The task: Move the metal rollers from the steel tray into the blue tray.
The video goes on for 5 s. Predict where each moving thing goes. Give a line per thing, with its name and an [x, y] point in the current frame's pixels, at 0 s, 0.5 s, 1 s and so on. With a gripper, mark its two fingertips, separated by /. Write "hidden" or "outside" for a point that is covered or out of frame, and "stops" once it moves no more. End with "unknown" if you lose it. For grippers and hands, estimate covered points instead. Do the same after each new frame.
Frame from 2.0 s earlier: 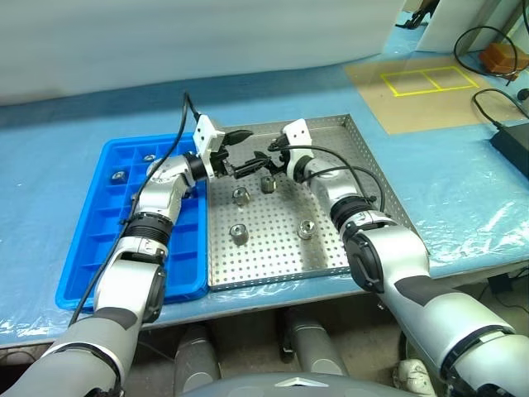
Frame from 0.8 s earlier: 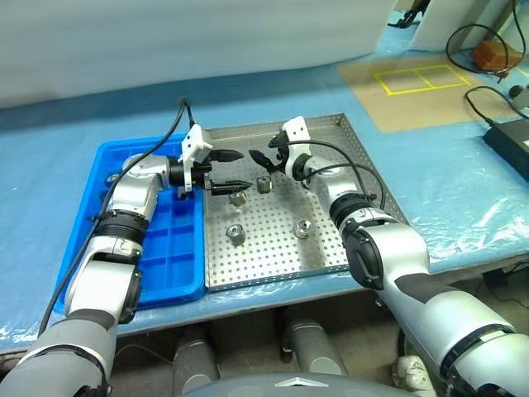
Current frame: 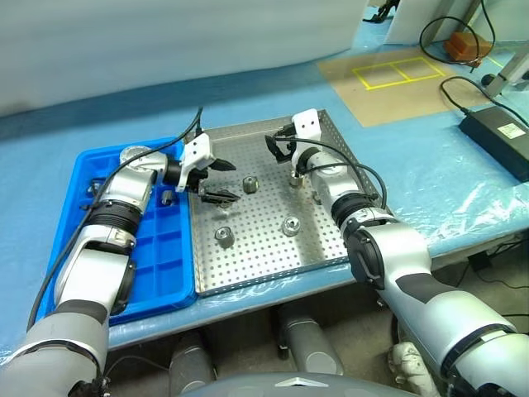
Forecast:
metal roller: [223, 199] [227, 198] [226, 198] [230, 192] [210, 161] [154, 149] [131, 189] [133, 193] [139, 203] hidden hidden
metal roller: [224, 237] [227, 236] [226, 236] [226, 237] [232, 235] [258, 232] [262, 232] [261, 232] [259, 232] [253, 232] [245, 232]
metal roller: [250, 184] [254, 184] [253, 185] [252, 185] [259, 185] [291, 184] [297, 186] [296, 186] [293, 186] [285, 184] [275, 184]
metal roller: [320, 196] hidden hidden hidden hidden hidden [373, 210] [372, 210] [372, 210] hidden hidden
left gripper: [236, 169]/[241, 198] [228, 176]/[231, 208] [232, 188]/[232, 213] [237, 186]/[237, 204] [214, 152]/[222, 165] [155, 140]/[168, 149] [131, 180]/[146, 187] [132, 184]/[150, 191] [151, 174]/[181, 190] [228, 166]/[243, 193] [250, 195]/[248, 227]
right gripper: [265, 136]/[276, 134] [258, 136]/[273, 135] [254, 136]/[271, 134] [252, 136]/[270, 133] [245, 139]/[269, 132] [236, 148]/[259, 136] [235, 151]/[256, 138] [237, 150]/[258, 137] [242, 146]/[263, 137] [251, 142]/[268, 139] [266, 150]/[279, 147]

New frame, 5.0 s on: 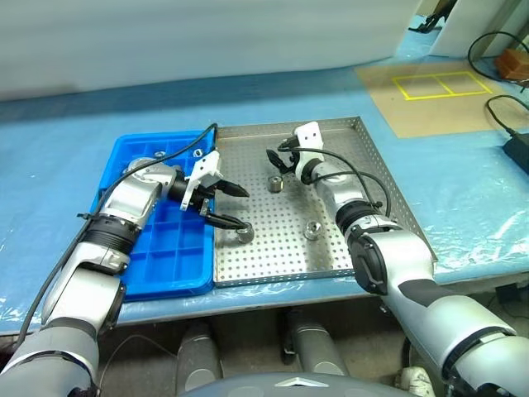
metal roller: hidden hidden hidden hidden hidden [92, 243] [91, 244] hidden hidden hidden [158, 198]
metal roller: [245, 232] [246, 232] [249, 240] [236, 243] [235, 242] [250, 228] [256, 176] [212, 171] [164, 200] [141, 221] [126, 235]
metal roller: [275, 184] [277, 185] [278, 190] [261, 190] [258, 190] [259, 190] [268, 190] [292, 191] [307, 192] [313, 193] [317, 194]
metal roller: hidden [326, 184] [328, 188] [309, 184] [304, 184] [306, 182] [317, 185] [341, 191] [353, 194] hidden [364, 200]
metal roller: hidden [350, 203] [353, 207] [334, 201] [331, 199] [332, 199] [342, 203] [367, 213] [380, 218] hidden hidden
left gripper: [250, 195]/[248, 227] [269, 214]/[258, 246] [249, 213]/[234, 243] [246, 217]/[226, 247] [248, 231]/[231, 262] [261, 223]/[253, 241] [264, 167]/[267, 183] [216, 158]/[226, 172] [166, 188]/[179, 198] [141, 209]/[158, 216] [123, 222]/[144, 227]
right gripper: [266, 150]/[279, 147] [306, 149]/[326, 151] [409, 171]/[445, 162] [395, 149]/[432, 138] [386, 145]/[423, 134] [385, 143]/[421, 133] [353, 130]/[383, 117] [309, 132]/[329, 117] [282, 141]/[297, 124] [273, 150]/[286, 132] [269, 156]/[280, 138]

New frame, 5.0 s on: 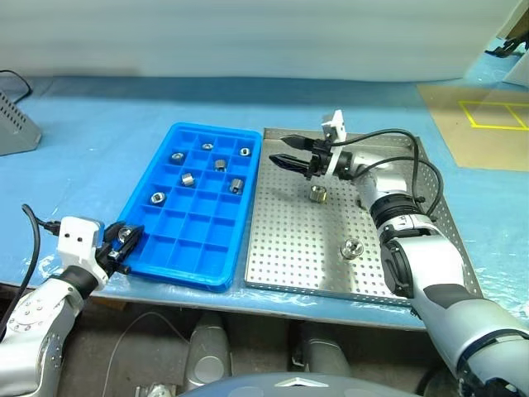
metal roller: [158, 198] hidden hidden hidden [117, 224] [102, 237] [87, 250] [85, 253] [97, 244] hidden hidden
metal roller: [126, 235] [127, 242] [127, 249] hidden [102, 275] [89, 290] [77, 307] [77, 310] [85, 299] hidden hidden
metal roller: [317, 194] [312, 193] [307, 192] [291, 189] [281, 189] [267, 188] [255, 186] [255, 183] [240, 154] [202, 163] [183, 184]
metal roller: [364, 200] [360, 198] [357, 196] [341, 190] [329, 187] [314, 183] [301, 180] [299, 180] [308, 181] [349, 192] hidden
metal roller: hidden hidden [383, 219] [367, 211] [356, 207] [340, 200] [328, 196] [326, 196] [336, 199] hidden hidden
left gripper: [123, 222]/[144, 227] [153, 202]/[174, 213] [183, 181]/[205, 200] [226, 166]/[248, 186] [253, 164]/[272, 186] [265, 171]/[281, 193] [263, 174]/[278, 193] [263, 176]/[272, 187] [250, 145]/[261, 156] [211, 150]/[224, 160] [191, 171]/[205, 181]
right gripper: [269, 156]/[280, 138] [287, 156]/[301, 138] [305, 155]/[321, 137] [338, 155]/[360, 139] [364, 171]/[389, 157] [381, 190]/[411, 175] [386, 200]/[420, 184] [372, 198]/[404, 181] [328, 213]/[353, 189] [301, 206]/[317, 179] [290, 208]/[304, 180]

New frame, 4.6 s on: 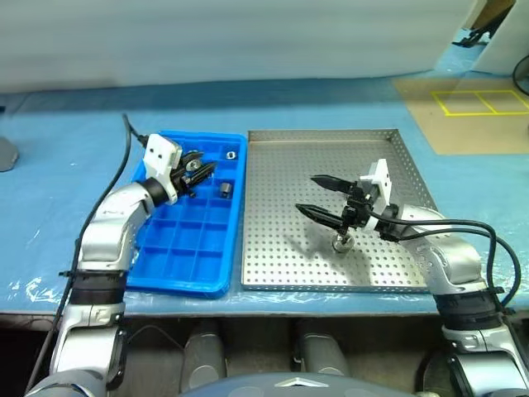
metal roller: hidden hidden hidden [159, 203] hidden hidden [137, 210] [138, 212] hidden hidden hidden
metal roller: [194, 166] [180, 189] [166, 211] [168, 227] [172, 231] [163, 232] [160, 237] hidden hidden hidden hidden
metal roller: hidden hidden hidden [369, 199] hidden [353, 194] [349, 194] [349, 193] [347, 192] [343, 191] [341, 191]
left gripper: [203, 153]/[216, 164] [188, 175]/[203, 186] [173, 198]/[190, 208] [169, 201]/[190, 215] [197, 180]/[220, 200] [230, 169]/[248, 193] [242, 176]/[259, 200] [242, 177]/[259, 201] [239, 175]/[257, 198] [239, 177]/[257, 200] [241, 178]/[259, 202]
right gripper: [295, 205]/[311, 178] [289, 209]/[302, 180] [283, 212]/[294, 183] [283, 213]/[293, 183] [302, 210]/[316, 183] [325, 233]/[341, 206] [333, 259]/[350, 232] [322, 249]/[337, 226] [277, 203]/[283, 194] [285, 213]/[293, 198] [298, 228]/[305, 206]

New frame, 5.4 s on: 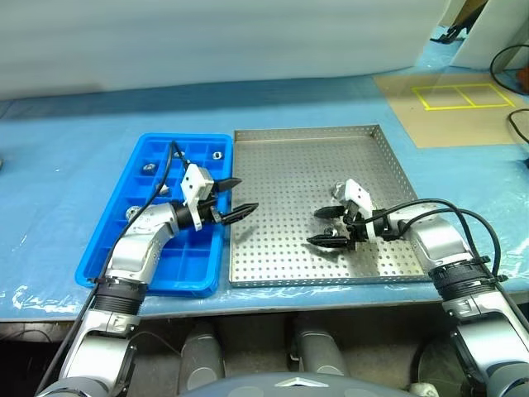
metal roller: [133, 213] [131, 215] [129, 216] [123, 219] [118, 221] [108, 228] [78, 250] [67, 260] [81, 247] [89, 241] hidden
metal roller: hidden [112, 262] [111, 263] [106, 267] [103, 270] [94, 279] [69, 305] [59, 316] [71, 302] hidden [107, 262]
metal roller: hidden hidden hidden hidden hidden hidden [105, 267] [93, 279] hidden hidden [145, 236]
metal roller: [339, 191] hidden hidden [330, 187] [326, 186] [319, 183] [301, 177] [294, 176] [307, 178] [297, 166] [262, 165]
metal roller: hidden hidden [360, 209] [357, 206] [353, 203] [344, 200] [318, 191] [308, 189] [321, 191] [328, 194] hidden
left gripper: [242, 179]/[259, 204] [240, 182]/[256, 206] [244, 182]/[260, 205] [255, 175]/[271, 200] [263, 170]/[279, 194] [279, 164]/[294, 190] [305, 155]/[318, 182] [277, 157]/[289, 182] [243, 170]/[256, 193] [229, 167]/[242, 191] [191, 170]/[210, 196]
right gripper: [307, 240]/[313, 214] [296, 228]/[304, 202] [280, 186]/[296, 163] [293, 167]/[313, 151] [296, 175]/[315, 159] [298, 177]/[318, 161] [295, 174]/[314, 159] [293, 178]/[307, 165] [297, 180]/[311, 170] [289, 170]/[299, 158] [254, 170]/[263, 156]

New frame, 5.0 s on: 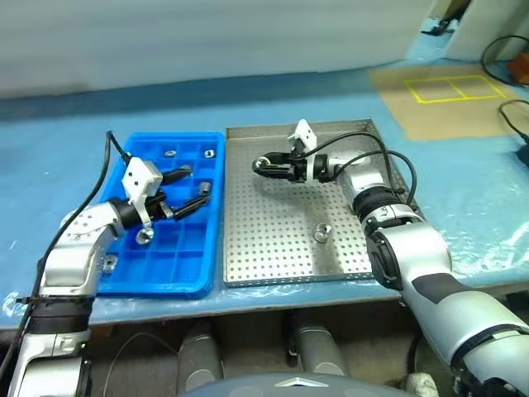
metal roller: hidden [153, 199] [140, 204] [162, 194] [162, 194] [162, 194] [162, 194] hidden [127, 213] [124, 215] [123, 215]
metal roller: [107, 262] [131, 244] [119, 251] [140, 234] [140, 234] [141, 234] [141, 234] hidden [109, 259] stops
metal roller: [145, 236] [169, 222] [160, 226] [178, 217] [178, 217] [178, 217] [178, 217] hidden hidden hidden hidden
metal roller: [262, 165] [244, 166] [194, 172] [205, 175] [203, 179] [200, 184] [207, 200] [203, 199] hidden hidden hidden
metal roller: hidden hidden [376, 213] [398, 227] [398, 227] [398, 227] [398, 227] hidden [358, 208] stops
left gripper: [191, 170]/[210, 196] [160, 187]/[188, 208] [132, 194]/[166, 213] [129, 193]/[163, 213] [131, 191]/[164, 211] [132, 189]/[165, 209] [141, 189]/[174, 209] [203, 180]/[223, 201] [240, 178]/[256, 201] [250, 172]/[265, 197] [260, 167]/[275, 194]
right gripper: [254, 170]/[263, 156] [236, 173]/[244, 157] [185, 179]/[192, 164] [198, 185]/[203, 164] [196, 188]/[201, 168] [193, 191]/[199, 172] [197, 203]/[203, 179] [264, 177]/[273, 156] [318, 193]/[331, 173] [335, 198]/[354, 185] [346, 210]/[366, 199]

